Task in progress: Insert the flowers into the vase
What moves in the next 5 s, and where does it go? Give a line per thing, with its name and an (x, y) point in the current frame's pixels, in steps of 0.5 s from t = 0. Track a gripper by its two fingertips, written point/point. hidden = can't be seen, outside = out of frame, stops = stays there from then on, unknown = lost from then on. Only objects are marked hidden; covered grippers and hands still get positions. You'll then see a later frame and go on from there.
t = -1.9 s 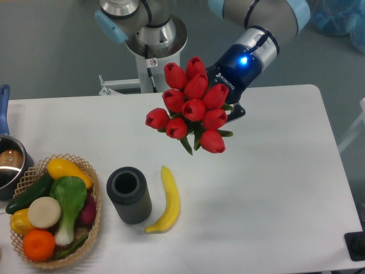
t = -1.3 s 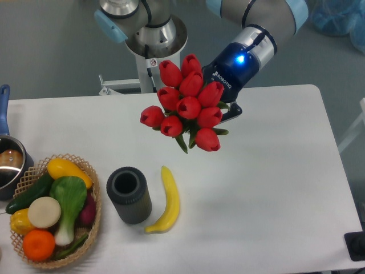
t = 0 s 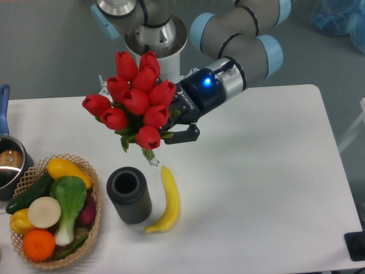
red tulip bouquet: (134, 104) (114, 105) (106, 109) (101, 113) (106, 112) (110, 116) (114, 125) (117, 135) (120, 142) (125, 153) (128, 161)
gripper: (137, 142)/(126, 127) (113, 143)/(104, 128) (113, 148)/(105, 134) (103, 152)/(96, 137) (108, 150)/(100, 136) (110, 153)/(102, 139) (114, 161)/(106, 147) (116, 167)/(108, 153) (117, 172)/(109, 157) (121, 179)/(113, 165) (126, 187)/(118, 173)

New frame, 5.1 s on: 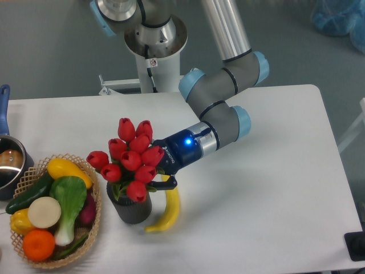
red tulip bouquet: (128, 162) (129, 161) (126, 165) (124, 168) (124, 171) (128, 171) (129, 172) (128, 173) (126, 174) (116, 183) (115, 182)
gripper: (126, 187)/(118, 173) (126, 185)/(119, 172) (125, 187)/(118, 173) (125, 189)/(117, 176) (127, 192)/(118, 175) (130, 195)/(117, 173) (134, 197)/(117, 169) (134, 197)/(117, 168) (136, 198)/(117, 166) (137, 198)/(117, 166) (142, 197)/(123, 166)

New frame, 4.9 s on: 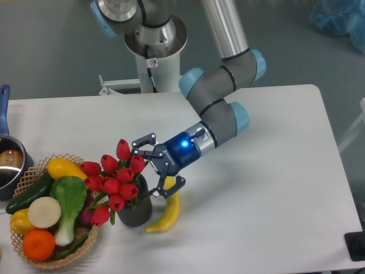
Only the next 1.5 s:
gripper: (140, 198)/(121, 167) (152, 190)/(131, 161) (185, 171)/(157, 144) (205, 140)/(173, 121)

